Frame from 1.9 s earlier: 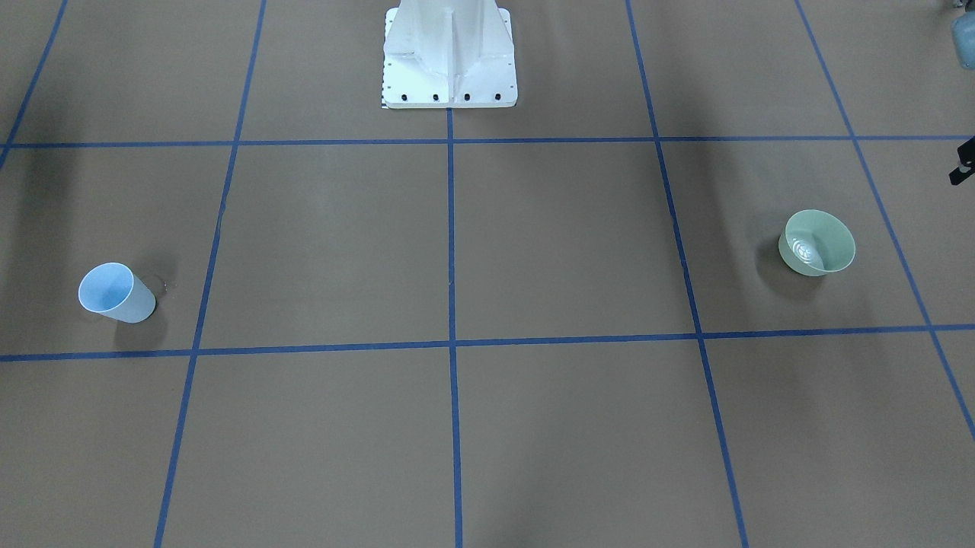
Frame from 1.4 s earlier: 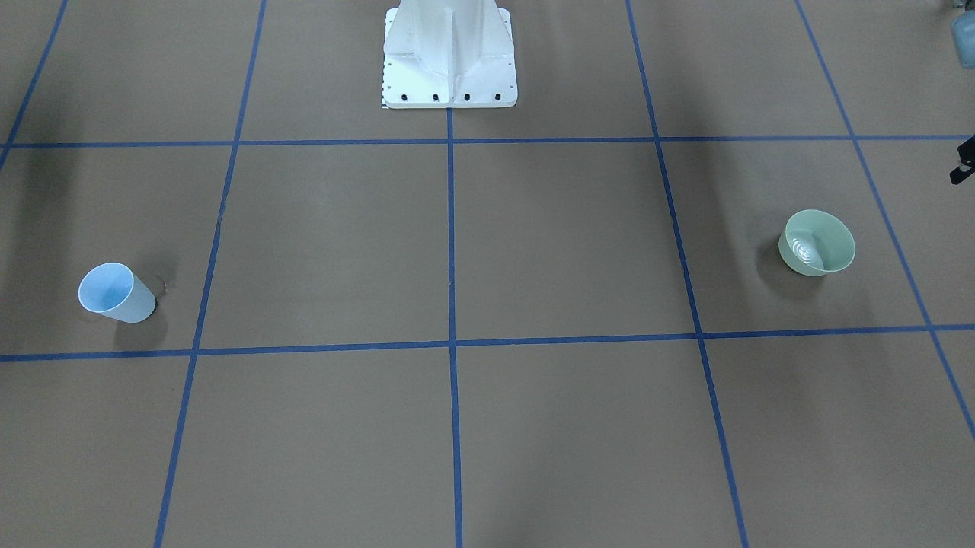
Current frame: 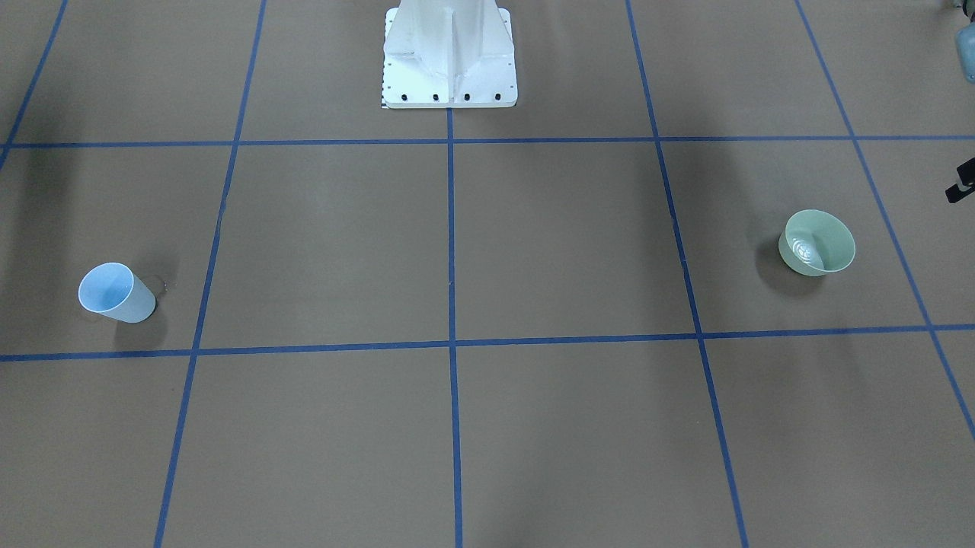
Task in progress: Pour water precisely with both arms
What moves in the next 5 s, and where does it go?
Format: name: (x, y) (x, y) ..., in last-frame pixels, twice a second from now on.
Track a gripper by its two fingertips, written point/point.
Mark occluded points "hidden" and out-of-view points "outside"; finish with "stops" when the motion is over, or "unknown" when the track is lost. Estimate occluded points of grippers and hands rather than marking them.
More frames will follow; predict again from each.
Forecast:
pale green bowl: (817, 244) (817, 244) (817, 244) (817, 244) (817, 244) (815, 244) (791, 245) (747, 246) (566, 244) (494, 246) (457, 249)
robot's left gripper: outside/(951, 199) (933, 226)/(881, 221) (903, 239)/(854, 234) (881, 242)/(835, 236) (870, 244)/(829, 237) (860, 245)/(829, 241) (831, 247)/(830, 247) (748, 249)/(746, 249) (587, 243)/(586, 243) (501, 247)/(499, 247) (486, 247)/(484, 247)

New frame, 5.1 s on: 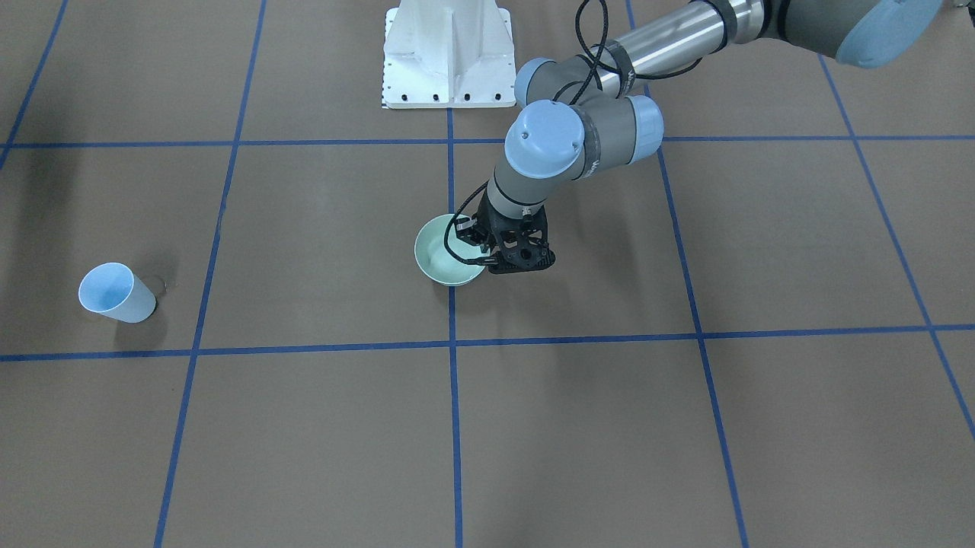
robot's left gripper: (485, 248)/(483, 248) (483, 249)/(482, 249) (493, 248)/(472, 249) (501, 237)/(466, 237) (527, 226)/(493, 226) (533, 227)/(499, 227) (535, 227)/(501, 227) (539, 227)/(506, 227) stops
robot's right gripper: outside outside outside outside (19, 219)/outside (86, 232)/(31, 269) (112, 234)/(60, 268) (123, 248)/(70, 281) (133, 260)/(79, 290) (141, 263)/(87, 293) (145, 266)/(92, 295)

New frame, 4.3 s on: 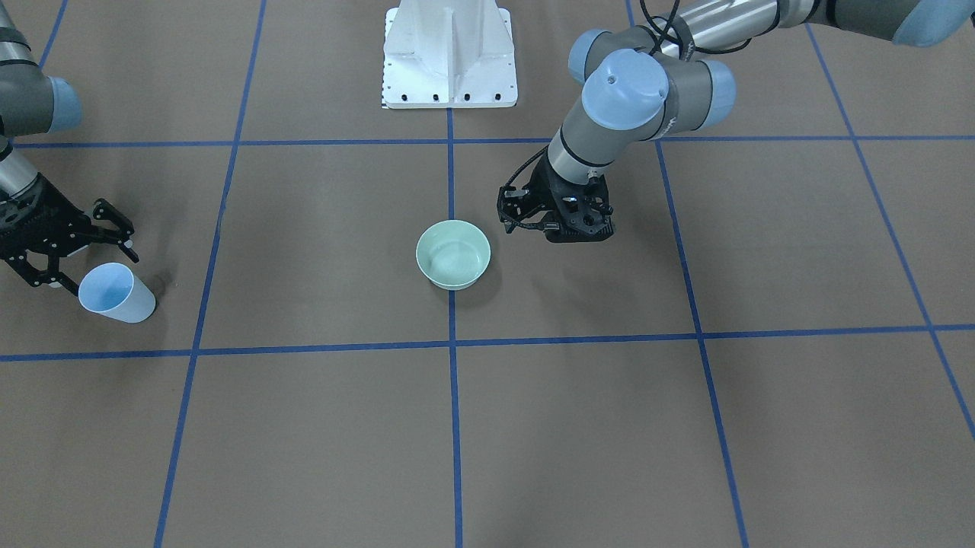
robot's right gripper: (137, 262)/(84, 292) (143, 264)/(90, 294) (148, 268)/(95, 297) (150, 269)/(97, 297) (148, 269)/(95, 298) (142, 274)/(88, 303) (144, 278)/(89, 307) (149, 280)/(94, 309) (151, 281)/(97, 311) (151, 282)/(99, 311) (149, 285)/(106, 311)

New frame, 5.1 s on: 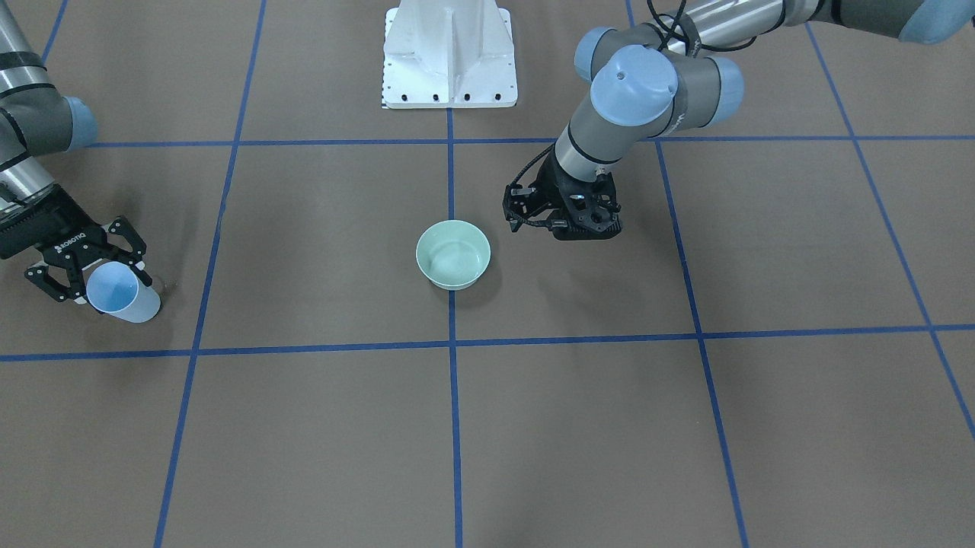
light blue cup: (123, 292) (194, 284) (264, 276) (334, 268) (363, 252) (391, 235) (405, 228) (404, 230) stops
robot's left gripper: (548, 226)/(514, 226) (551, 227)/(517, 228) (591, 240)/(557, 240) (666, 250)/(632, 250) (701, 254)/(668, 253) (711, 254)/(677, 253) (716, 254)/(682, 253) stops
robot's right gripper: (150, 286)/(108, 311) (174, 297)/(134, 321) (246, 290)/(204, 313) (354, 269)/(314, 288) (403, 240)/(365, 257) (422, 227)/(385, 242) (426, 224)/(390, 239) (425, 223)/(391, 240) (419, 227)/(389, 244) (415, 228)/(397, 246) (420, 233)/(413, 252)

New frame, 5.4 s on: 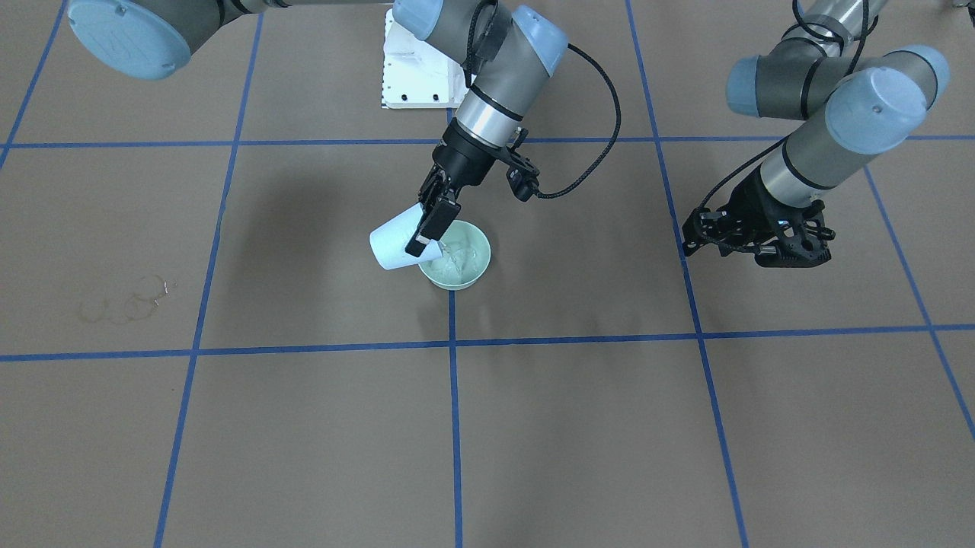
light blue cup: (405, 237) (400, 242) (397, 246) (413, 242) (370, 245) (305, 252) (202, 254) (87, 253) (46, 250) (56, 246) (68, 241)
robot's right gripper: (410, 233)/(411, 255) (398, 237)/(407, 261) (394, 240)/(410, 265) (412, 238)/(424, 260) (420, 231)/(408, 248) (330, 251)/(290, 268) (231, 262)/(182, 275) (87, 257)/(34, 266) (54, 260)/(9, 269) (85, 255)/(42, 265) (91, 240)/(49, 252)

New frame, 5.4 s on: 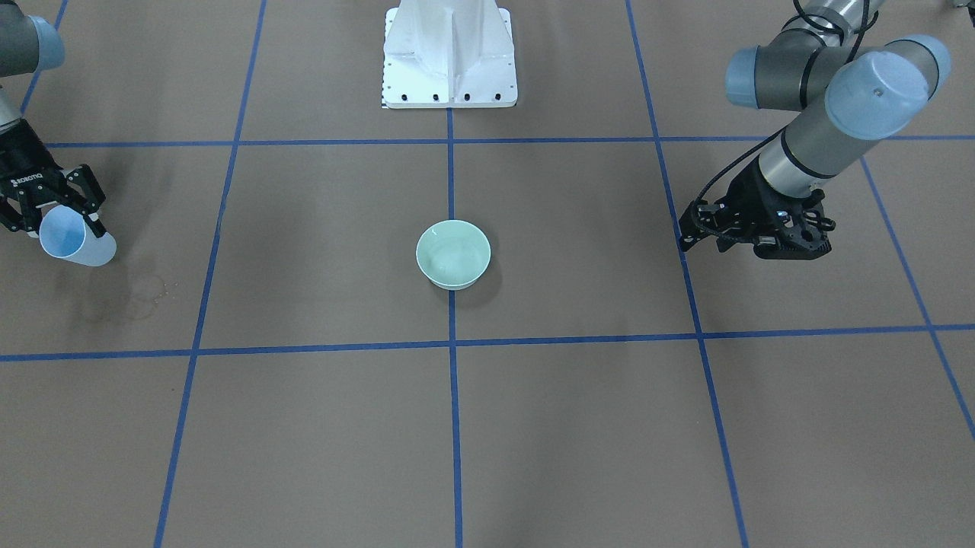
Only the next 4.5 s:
pale green bowl: (452, 254) (452, 254) (452, 254) (452, 254) (452, 254) (452, 254) (452, 254) (452, 254) (494, 251) (565, 247)
robot's left gripper: (717, 247)/(682, 246) (717, 246)/(682, 245) (718, 247)/(682, 245) (716, 246)/(680, 245) (660, 242)/(624, 243) (544, 248)/(508, 248) (510, 247)/(475, 246) (504, 250)/(476, 249) (492, 253)/(491, 253) (561, 252)/(560, 252)
robot's right gripper: (101, 237)/(59, 249) (109, 234)/(56, 249) (112, 233)/(56, 249) (108, 227)/(51, 245) (63, 232)/(3, 250) outside outside outside stops

